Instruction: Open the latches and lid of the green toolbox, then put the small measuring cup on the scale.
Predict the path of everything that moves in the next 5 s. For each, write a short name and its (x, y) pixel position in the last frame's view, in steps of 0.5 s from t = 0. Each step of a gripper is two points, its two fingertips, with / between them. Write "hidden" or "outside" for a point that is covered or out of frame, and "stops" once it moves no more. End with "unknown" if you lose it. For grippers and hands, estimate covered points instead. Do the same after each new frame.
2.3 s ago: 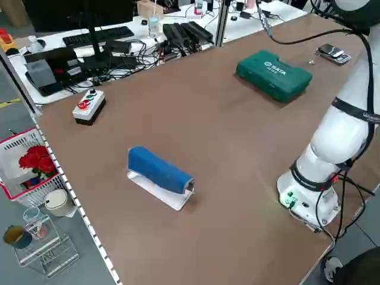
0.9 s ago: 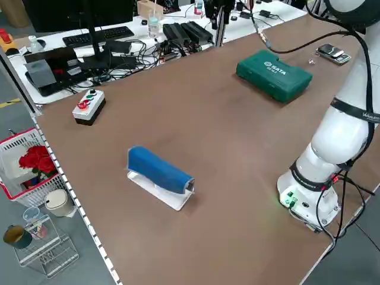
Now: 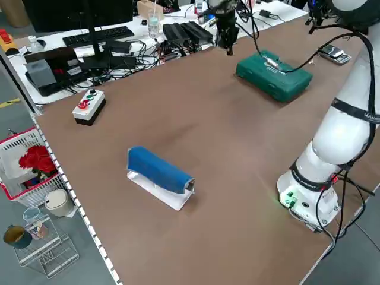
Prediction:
left gripper: (229, 55)/(232, 55) (234, 63)/(237, 62) (240, 71)/(242, 69) (239, 73)/(242, 72) (239, 75)/(241, 74) (239, 76)/(241, 75) (239, 76)/(241, 75) (239, 76)/(241, 75) (238, 73)/(240, 72) (237, 70)/(240, 69) (241, 67)/(243, 66)
right gripper: (306, 24)/(310, 34) (300, 42)/(303, 47) (293, 61)/(297, 61) (291, 62)/(294, 63) (288, 64)/(292, 65) (286, 64)/(291, 65) (285, 63)/(290, 65) (283, 62)/(289, 64) (282, 57)/(289, 60) (281, 53)/(289, 56) (281, 49)/(289, 52)

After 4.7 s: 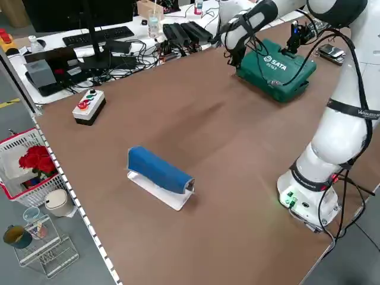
green toolbox: (275, 71) (276, 70) (276, 69) (275, 69) (275, 69) (274, 69) (272, 69) (270, 69) (268, 71) (267, 72) (266, 74)
left gripper: (237, 69)/(239, 68) (243, 66)/(246, 64) (249, 63)/(252, 61) (253, 60)/(256, 58) (257, 57)/(260, 56) (259, 56)/(262, 54) (259, 55)/(262, 53) (259, 55)/(262, 53) (255, 55)/(258, 53) (250, 57)/(253, 55) (246, 60)/(249, 59)
right gripper: (281, 51)/(289, 55) (282, 48)/(289, 51) (283, 44)/(289, 47) (285, 42)/(291, 45) (287, 40)/(293, 42) (288, 39)/(294, 41) (287, 39)/(293, 41) (287, 39)/(293, 41) (286, 35)/(292, 37) outside outside

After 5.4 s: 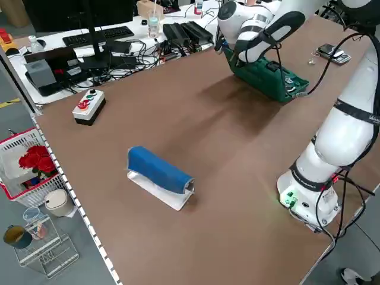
green toolbox: (266, 75) (266, 76) (265, 76) (265, 78) (265, 79) (265, 80) (265, 82) (264, 83) (264, 85) stops
left gripper: (243, 63)/(246, 61) (241, 66)/(244, 64) (238, 69)/(241, 67) (235, 74)/(238, 72) (231, 78)/(235, 77) (228, 83)/(232, 82) (226, 89)/(230, 87) (223, 94)/(228, 92) (221, 96)/(225, 94) (219, 93)/(223, 91) (214, 88)/(220, 88)

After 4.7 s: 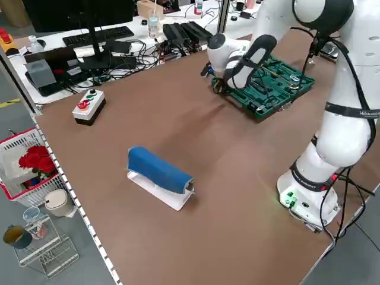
small clear measuring cup: (312, 59) (312, 59) (312, 59) (312, 59) (312, 59) (314, 54) (316, 50) (325, 46) (332, 44) (332, 45) (332, 47)
left gripper: (218, 92)/(222, 90) (212, 85)/(219, 86) (202, 60)/(215, 56) (197, 37)/(215, 30) (199, 15)/(218, 8) (199, 10)/(218, 4) (199, 5)/(218, 0) outside outside outside outside
right gripper: (309, 55)/(313, 57) (311, 56)/(317, 57) (311, 57)/(316, 57) (311, 57)/(315, 57) (311, 56)/(315, 57) (313, 52)/(316, 53) (314, 48)/(318, 48) (324, 44)/(327, 44) (331, 41)/(335, 41) stops

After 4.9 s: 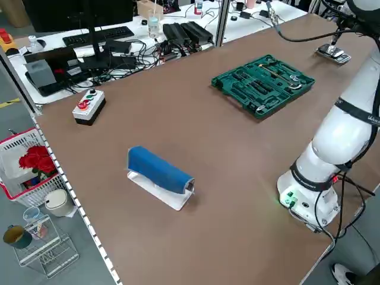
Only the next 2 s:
right gripper: (331, 44)/(335, 45) (332, 39)/(337, 40) (332, 35)/(339, 36) (332, 30)/(341, 32) outside

